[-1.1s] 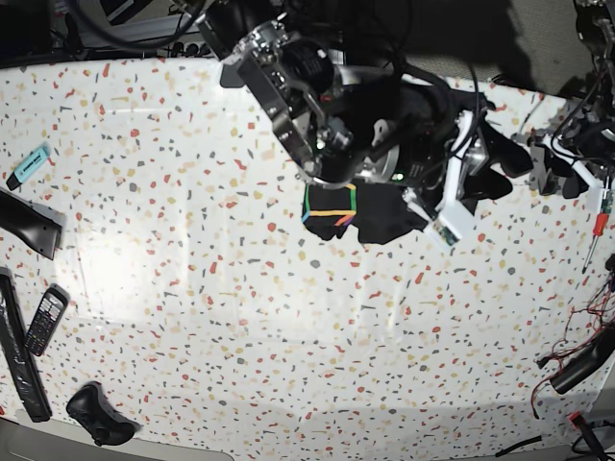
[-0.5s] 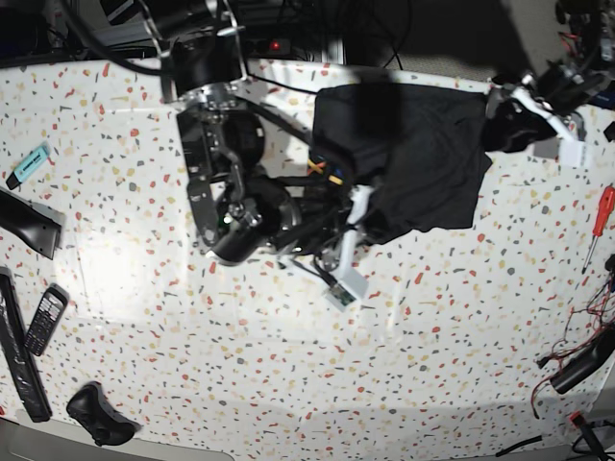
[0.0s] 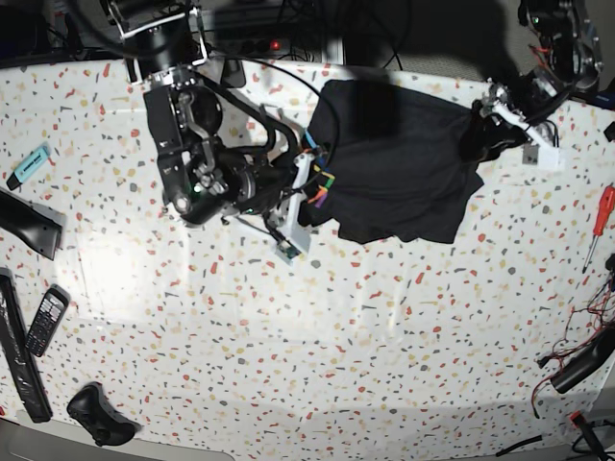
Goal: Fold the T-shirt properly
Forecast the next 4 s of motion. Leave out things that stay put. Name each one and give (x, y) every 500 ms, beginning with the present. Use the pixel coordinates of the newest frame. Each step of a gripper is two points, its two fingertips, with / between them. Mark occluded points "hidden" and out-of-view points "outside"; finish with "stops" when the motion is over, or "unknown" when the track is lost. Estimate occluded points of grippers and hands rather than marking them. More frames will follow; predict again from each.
black T-shirt with colorful line print: (394, 162) (366, 180) (371, 180) (367, 180) (349, 200) (340, 202) stops
robot's left gripper: (482, 160)/(469, 161) (431, 230)/(415, 227) (481, 247)/(464, 241) (442, 195)/(425, 190) (408, 252)/(392, 249) (424, 263)/(407, 258) (515, 203)/(501, 200) (543, 90)/(530, 87) (515, 10)/(503, 11)
robot's right gripper: (328, 205)/(327, 205) (308, 176)/(308, 176) (312, 189)/(311, 189) (284, 191)/(283, 191) (293, 187)/(293, 187) (293, 202)/(293, 202) (197, 180)/(196, 181) (153, 72)/(152, 73) (163, 13)/(163, 13)

